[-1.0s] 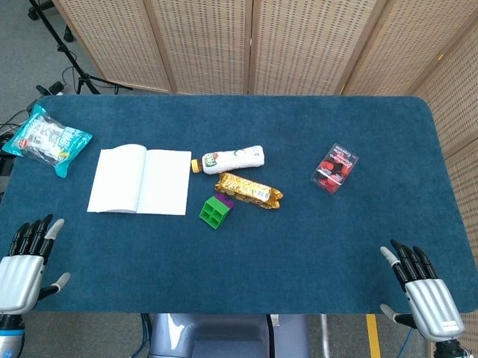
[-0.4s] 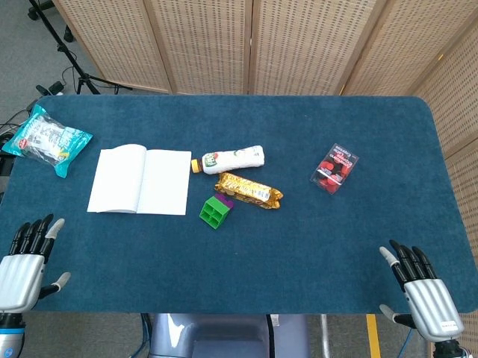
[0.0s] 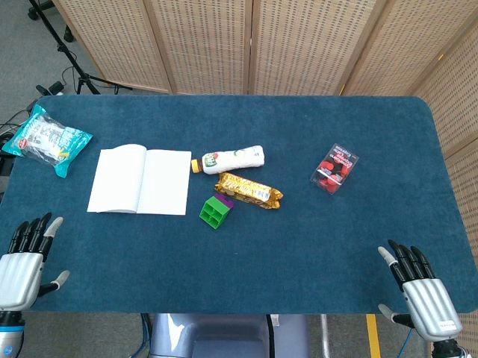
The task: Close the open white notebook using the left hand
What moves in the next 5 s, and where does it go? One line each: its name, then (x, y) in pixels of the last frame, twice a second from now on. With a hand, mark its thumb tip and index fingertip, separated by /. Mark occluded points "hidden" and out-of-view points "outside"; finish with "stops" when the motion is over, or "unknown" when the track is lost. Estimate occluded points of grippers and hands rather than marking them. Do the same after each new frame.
left robot hand: (67, 272)/(61, 219) (73, 264)/(66, 210) (81, 239)/(78, 186) (92, 229)/(92, 180) (96, 222)/(100, 174) (102, 218)/(107, 172) (106, 215)/(111, 170) (110, 215)/(116, 169) (113, 215)/(119, 170) (114, 213)/(119, 170) (115, 204)/(123, 167)

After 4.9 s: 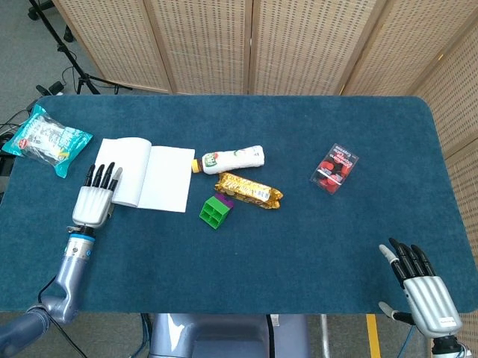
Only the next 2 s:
white notebook with yellow stripe: (143, 175) (146, 169) (166, 171) (169, 175) (169, 175)
left robot hand: (114, 205)/(121, 168) (121, 198)/(129, 164) (131, 190)/(137, 155) (134, 203)/(136, 165) (91, 273)/(93, 219)
right robot hand: (379, 303)/(380, 246) (381, 303)/(382, 245) (382, 303)/(383, 245) (385, 302)/(388, 244) (387, 301)/(390, 242)

